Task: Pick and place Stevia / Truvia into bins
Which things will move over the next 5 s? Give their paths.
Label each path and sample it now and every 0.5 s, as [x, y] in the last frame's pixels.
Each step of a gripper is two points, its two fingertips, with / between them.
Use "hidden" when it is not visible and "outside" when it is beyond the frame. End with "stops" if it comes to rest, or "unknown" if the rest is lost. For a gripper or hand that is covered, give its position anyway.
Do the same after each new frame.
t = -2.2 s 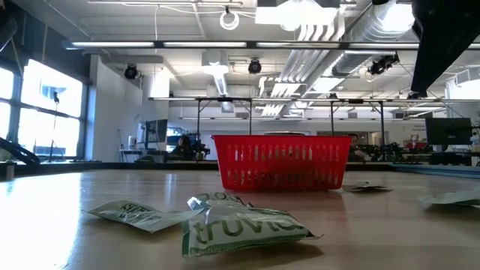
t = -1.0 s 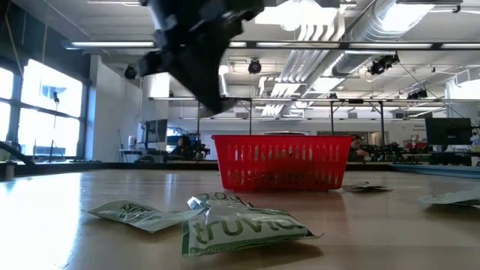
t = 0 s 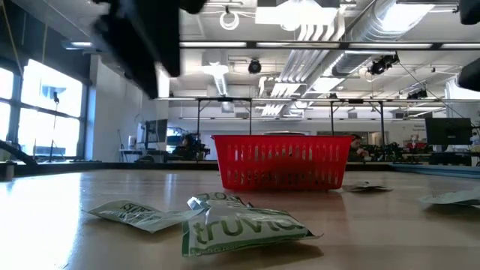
pale green Stevia packet: [143, 215] [143, 215] [143, 215] [143, 215] [143, 215] [143, 215] [143, 215] [142, 213] [139, 207] [137, 201] [185, 159]
pale green Stevia packet: [457, 198] [456, 198] [441, 199] stops
robot's left gripper: [161, 100]/[183, 79] [22, 78]/[34, 59] [10, 79]/[19, 65] [8, 79]/[17, 66] [8, 78]/[17, 66] [5, 75]/[13, 58] [99, 105]/[61, 95] [128, 156]/[90, 160] [159, 175]/[99, 185] [128, 216]/[61, 233] [119, 224]/[114, 226]
robot's right gripper: outside outside outside outside [301, 104]/[302, 104] [321, 115]/[322, 122] [439, 115]/[401, 115] outside/[455, 109] outside/[463, 107] outside/[455, 105] outside/[462, 107]

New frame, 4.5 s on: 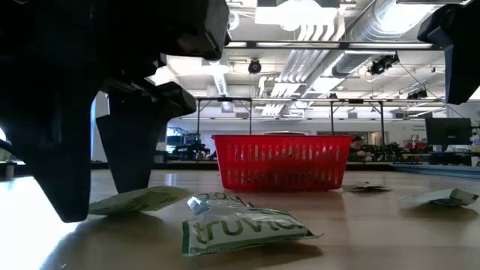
pale green Stevia packet: [137, 201] [185, 159] [232, 117] hidden hidden hidden hidden hidden hidden hidden hidden
sweetener packet: [366, 187] [366, 187] [366, 187] [366, 187] [366, 187] [366, 187] [366, 187] [366, 187] [367, 186] [369, 184] [349, 167]
robot's left gripper: [128, 216]/[61, 233] [119, 224]/[114, 226] [198, 93]/[197, 92] [248, 112]/[252, 108] [142, 75]/[137, 65] outside outside outside [36, 91]/[36, 86] [63, 97]/[66, 94] [58, 98]/[60, 94]
robot's right gripper: outside/[455, 105] outside/[462, 107] outside outside [406, 106]/[390, 111] [300, 119]/[301, 120] [400, 107]/[393, 108] [399, 155]/[362, 144] [401, 189]/[371, 177] [397, 200]/[366, 191] [377, 191]/[375, 190]

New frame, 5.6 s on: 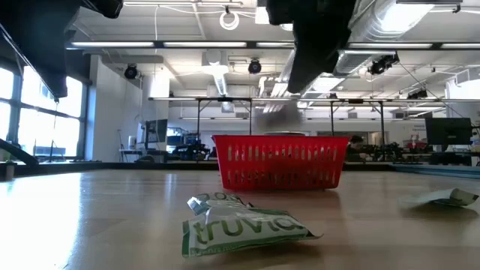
crumpled Truvia packet: [219, 204] [219, 204] [219, 204] [219, 204] [219, 204] [206, 199] [242, 117] hidden hidden hidden hidden
pale green Stevia packet: [439, 198] [439, 198] [439, 198] [439, 198] [439, 198] [439, 198] [439, 198] [439, 198] [439, 198] [403, 187] [313, 124]
robot's left gripper: [61, 97]/[61, 93] [103, 90]/[93, 80] [145, 88]/[125, 78] [221, 141]/[197, 142] [241, 167]/[190, 177] [213, 211]/[201, 214] [248, 78]/[247, 78] [236, 107]/[230, 102] [157, 87]/[148, 78] [127, 79]/[120, 73] [105, 61]/[95, 51]
robot's right gripper: [294, 89]/[294, 90] [341, 88]/[329, 104] outside/[428, 154] outside/[423, 115] [471, 103]/[418, 109] [467, 110]/[418, 111] [462, 113]/[423, 106] outside/[424, 138] outside/[405, 194] [399, 209]/[387, 203] [309, 90]/[309, 90]

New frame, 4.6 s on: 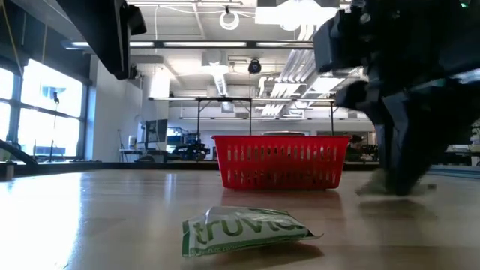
red plastic basket: [281, 162] [281, 162] [281, 162] [281, 162] [281, 162] [281, 162] [281, 162] [281, 162] [281, 162] [267, 162] [268, 162]
green and white Truvia packet: [246, 231] [246, 231] [246, 231] [246, 231] [246, 231] [245, 231] [234, 200] [264, 91] hidden hidden hidden
pale green Stevia packet: [395, 184] [293, 109] [275, 142] [275, 142] hidden [275, 142] [275, 142] [275, 142] hidden hidden hidden
robot's left gripper: [124, 78]/[117, 73] [102, 56]/[91, 44] [89, 45]/[76, 28] [198, 33]/outside [248, 140]/[260, 94] [250, 240]/outside [238, 233]/[238, 234] [264, 97]/[265, 97] [280, 145]/[281, 145] [261, 159]/[262, 158] [245, 119]/[247, 115]
robot's right gripper: [392, 196]/[389, 195] [296, 105]/[296, 105] [283, 108]/[287, 113] [456, 79]/[427, 91] outside outside outside outside outside outside [470, 75]/[461, 69]

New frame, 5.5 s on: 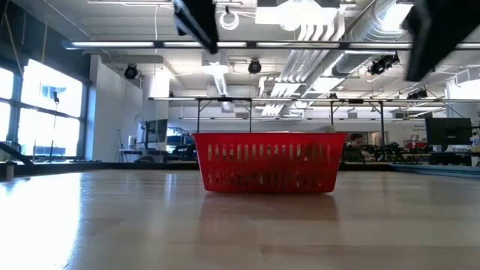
red plastic basket: [269, 162] [269, 162] [269, 162] [269, 162] [269, 162] [267, 162] [264, 162] [261, 162] [258, 162] stops
robot's left gripper: [217, 52]/[218, 40] [187, 90]/[190, 83] [198, 98]/[201, 93] [194, 107]/[199, 102] [208, 129]/[212, 124] [221, 138]/[224, 134] [218, 140]/[222, 138] [207, 148]/[211, 146] stops
robot's right gripper: [423, 83]/[415, 83] [281, 121]/[282, 122] [268, 164]/[266, 162] [279, 181]/[277, 180] [270, 121]/[270, 121] [291, 119]/[287, 125] [307, 121]/[302, 123] [287, 148]/[286, 150] [297, 154]/[291, 158] [305, 183]/[296, 181] [299, 183]/[299, 182]

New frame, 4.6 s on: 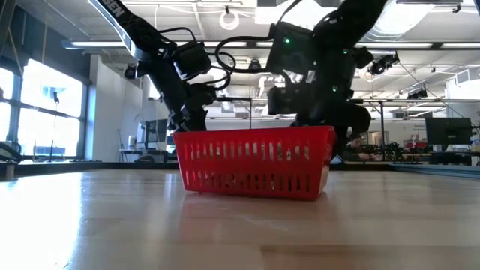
sweetener packet: hidden hidden hidden hidden hidden hidden hidden hidden hidden [248, 74] [239, 118]
robot's left gripper: [207, 148]/[211, 146] [207, 148]/[211, 146] [213, 144]/[218, 142] [217, 142]/[222, 138] [224, 156]/[230, 154] [225, 165]/[230, 165] [230, 169]/[235, 170] [230, 173]/[231, 173] [223, 149]/[223, 149] [235, 86]/[235, 86] [215, 125]/[215, 124]
robot's right gripper: [306, 185]/[297, 183] [299, 177]/[299, 177] [295, 111]/[295, 112] [304, 114]/[294, 123] [330, 104]/[317, 116] [322, 88]/[321, 97] [317, 93]/[319, 100] [316, 94]/[319, 101] [323, 96]/[324, 102] [367, 72]/[360, 77] [432, 41]/[413, 52]

